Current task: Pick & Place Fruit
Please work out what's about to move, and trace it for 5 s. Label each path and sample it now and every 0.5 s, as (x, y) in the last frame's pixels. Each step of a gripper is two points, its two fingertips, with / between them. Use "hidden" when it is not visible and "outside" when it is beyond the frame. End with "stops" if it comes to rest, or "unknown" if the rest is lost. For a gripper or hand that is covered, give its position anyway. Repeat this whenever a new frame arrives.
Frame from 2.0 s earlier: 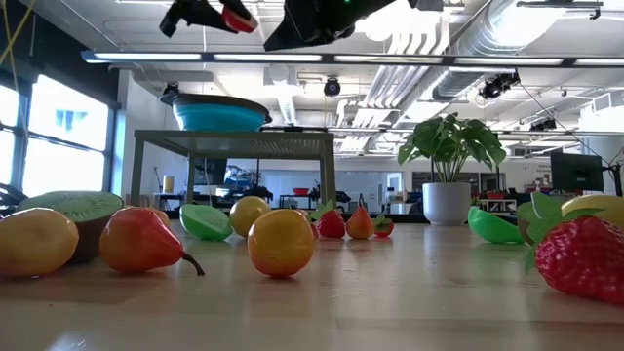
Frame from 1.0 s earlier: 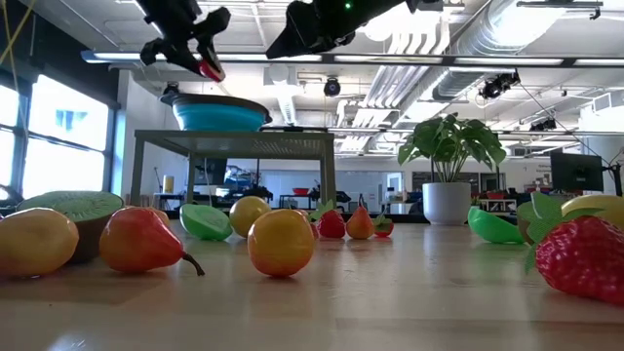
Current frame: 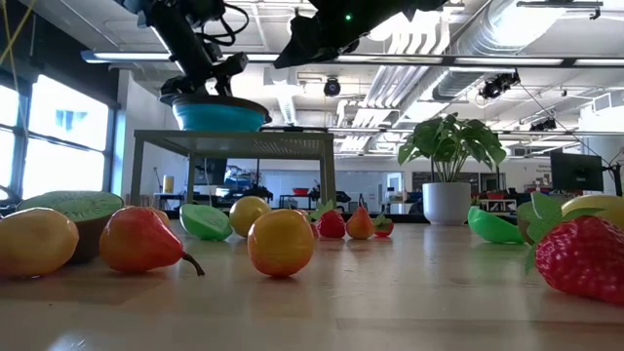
robot's left gripper: (220, 112)/(233, 108) (221, 110)/(236, 105) (225, 82)/(228, 80) (236, 60)/(236, 60) (236, 40)/(236, 40) (204, 53)/(204, 53) (177, 91)/(177, 91) (188, 89)/(188, 89) (192, 89)/(192, 89) (164, 121)/(164, 121) (178, 181)/(178, 181)
robot's right gripper: (280, 63)/(298, 61) (280, 63)/(297, 61) (280, 59)/(296, 58) (282, 49)/(297, 51) (282, 45)/(295, 54) (272, 7)/(286, 37) outside/(288, 11) outside (305, 12)/(305, 12) stops

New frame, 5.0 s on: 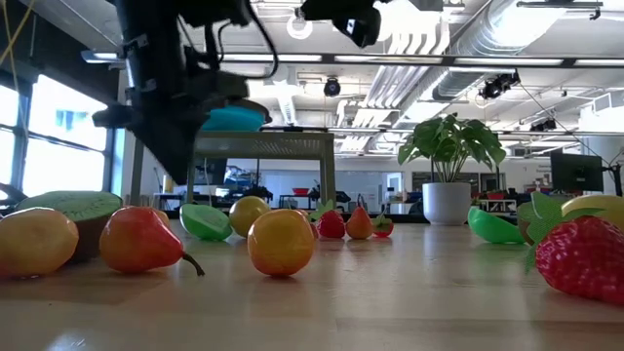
green pear half: (206, 222) (209, 224) (223, 225) (244, 225) (251, 224) (259, 223) (312, 226) (382, 229) (403, 227) stops
yellow lemon: (251, 216) (266, 216) (286, 216) (302, 217) (305, 217) stops
orange citrus half: (148, 227) (148, 227) (148, 227) (148, 227) (148, 227) (148, 227) (154, 229) (161, 231) stops
robot's left gripper: (178, 181)/(178, 181) (182, 208)/(182, 208) (222, 221)/(223, 221) (260, 214)/(260, 214) (208, 228)/(208, 228) (208, 234)/(208, 234) (270, 245)/(270, 245) (323, 234)/(323, 234) (273, 186)/(273, 186) (231, 126)/(231, 126) (239, 126)/(239, 126)
robot's right gripper: (304, 13)/(304, 13) outside outside outside outside outside outside outside (400, 10)/(400, 10) (395, 21)/(395, 21) (396, 68)/(396, 68)

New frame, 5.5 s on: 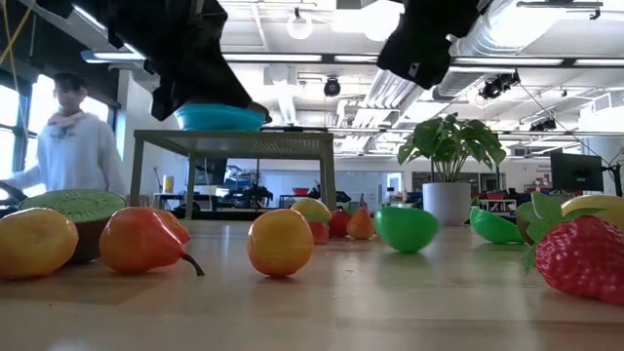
green pear half: (406, 229) (405, 228) (400, 227) (402, 229) (401, 228) (399, 228) (396, 228) (393, 216) (385, 154) (362, 76) (353, 59)
robot's left gripper: (250, 102)/(250, 102) (257, 86)/(257, 86) (257, 71)/(257, 71) stops
robot's right gripper: (379, 64)/(379, 64) (378, 43)/(378, 44) (372, 21)/(357, 58) (388, 97)/(362, 125) (402, 172)/(371, 185) (401, 213)/(371, 213) (410, 252)/(378, 244) (408, 248)/(382, 243) (387, 160)/(365, 168) (352, 72)/(345, 82) (343, 65)/(342, 73)

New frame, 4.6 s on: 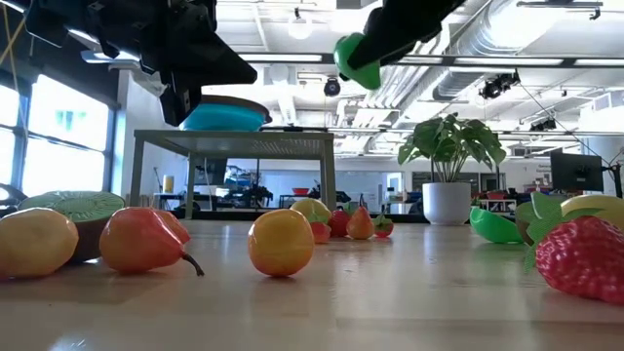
green pear half: (357, 60) (352, 59) (349, 32) (347, 18) (343, 24) (341, 34) (344, 44) (343, 54) stops
robot's left gripper: (255, 76)/(255, 76) (255, 75)/(255, 75) (255, 75)/(255, 75) (259, 74)/(259, 74) (284, 43)/(288, 8) (312, 22)/outside (326, 38)/(338, 4) (328, 67)/(345, 38) (332, 78)/(351, 51) (338, 70)/(347, 57) (338, 71)/(347, 58)
robot's right gripper: (349, 67)/(344, 77) (342, 63)/(341, 72) (337, 35)/(335, 49) (332, 14)/(331, 31) (330, 26)/(332, 35) (329, 43)/(334, 43) (333, 56)/(337, 51) (334, 70)/(336, 60) stops

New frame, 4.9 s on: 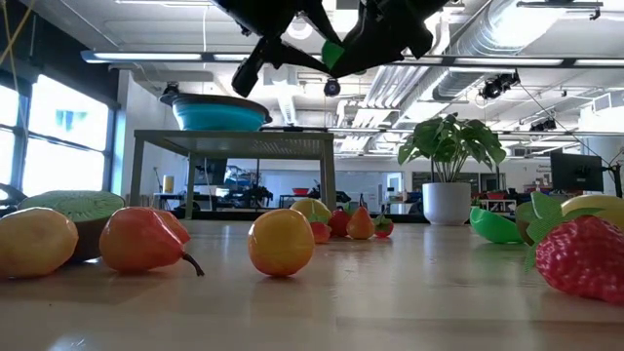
green pear half: (342, 58) (338, 52) (329, 36) (307, 19) (282, 26) (262, 50) (243, 72) (227, 86) (215, 95) hidden hidden
robot's left gripper: (338, 71)/(347, 58) (338, 67)/(346, 55) (327, 44)/(334, 32) (308, 23)/(315, 12) (279, 32)/(286, 23) (261, 51)/(268, 45) (240, 76)/(248, 71) (225, 88)/(232, 85) (214, 96)/(222, 93) (211, 96)/(225, 92) (220, 94)/(232, 89)
robot's right gripper: (333, 72)/(335, 61) (348, 42)/(351, 24) outside outside outside outside (394, 10)/(410, 9) (394, 18)/(412, 17) (394, 25)/(412, 23) (394, 25)/(412, 24) (380, 9)/(388, 19)

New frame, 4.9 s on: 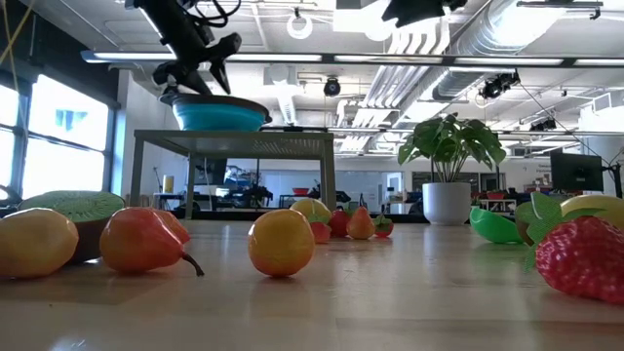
robot's left gripper: (214, 97)/(229, 92) (232, 60)/(233, 59) (223, 40)/(223, 40) (223, 40)/(223, 40) (228, 21)/(228, 21) outside outside outside (150, 30)/(150, 30) (114, 59)/(114, 59) (109, 68)/(105, 65)
robot's right gripper: (384, 19)/(398, 25) outside outside outside outside outside outside outside outside outside outside

